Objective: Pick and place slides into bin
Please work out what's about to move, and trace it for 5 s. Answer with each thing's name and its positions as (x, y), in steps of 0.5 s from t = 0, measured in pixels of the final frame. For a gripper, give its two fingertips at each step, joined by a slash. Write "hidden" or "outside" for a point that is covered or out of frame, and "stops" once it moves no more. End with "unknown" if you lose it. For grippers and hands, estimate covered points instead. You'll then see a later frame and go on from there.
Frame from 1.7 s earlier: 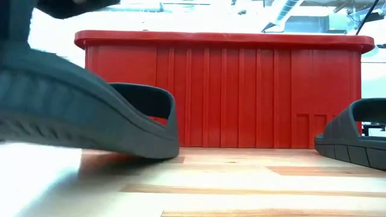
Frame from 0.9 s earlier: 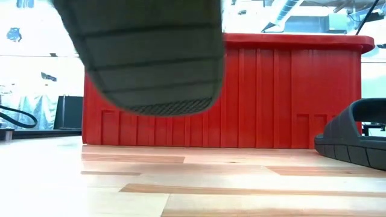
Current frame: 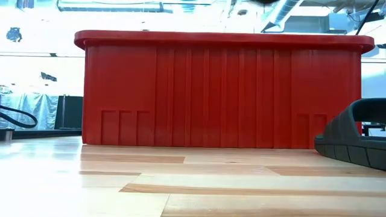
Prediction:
black slide sandal: (265, 1) (249, 7) (233, 14) (225, 24) (228, 32) hidden hidden hidden hidden hidden hidden
robot's left gripper: outside outside outside (218, 1)/(218, 1) (226, 43)/(226, 43) (225, 77)/(225, 77) (224, 80)/(224, 80) (221, 100)/(220, 99) (218, 96)/(216, 95) (208, 46)/(207, 41) outside
robot's right gripper: outside outside outside (312, 9)/(307, 11) (305, 24)/(302, 26) (311, 26)/(307, 29) (309, 27)/(306, 30) (313, 26)/(309, 29) (316, 25)/(311, 28) (311, 25)/(307, 28) (301, 23)/(298, 25)

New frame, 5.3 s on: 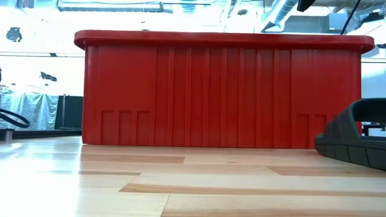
black slide sandal: (358, 136) (358, 136) (358, 136) (358, 136) (358, 136) (358, 136) (358, 136) (358, 134) (358, 132) (358, 129) (358, 128)
robot's right gripper: (296, 12)/(295, 13) outside/(377, 19) outside outside outside outside outside outside outside outside outside

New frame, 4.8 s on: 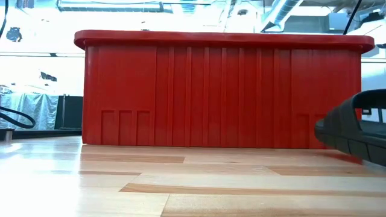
black slide sandal: (358, 128) (359, 128) (360, 128) (363, 131) (353, 111) (334, 76) hidden hidden hidden hidden (220, 16)
robot's right gripper: outside outside outside outside outside outside outside outside outside outside (233, 10)/(233, 10)

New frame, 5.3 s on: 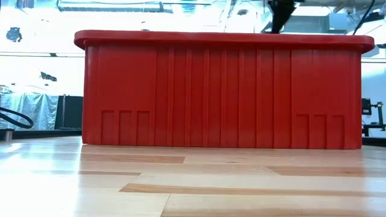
robot's right gripper: (266, 36)/(266, 36) (277, 66)/(277, 66) (275, 90)/(275, 90) (272, 101)/(272, 101) (276, 125)/(276, 125) (270, 130)/(269, 129) (273, 130)/(269, 127) (269, 114)/(265, 112) (255, 79)/(256, 78) (242, 24)/(245, 28) outside

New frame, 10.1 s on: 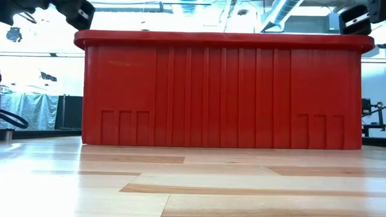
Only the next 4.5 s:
red plastic bin: (223, 89) (221, 89) (221, 89) (224, 88) (221, 89) (214, 92) stops
robot's left gripper: outside outside (81, 33)/(60, 14) (81, 33)/(60, 16) (80, 31)/(58, 13) (80, 34)/(59, 16) (79, 43)/(57, 25) stops
robot's right gripper: outside outside outside outside outside (378, 37)/(360, 47) (373, 42)/(356, 52) stops

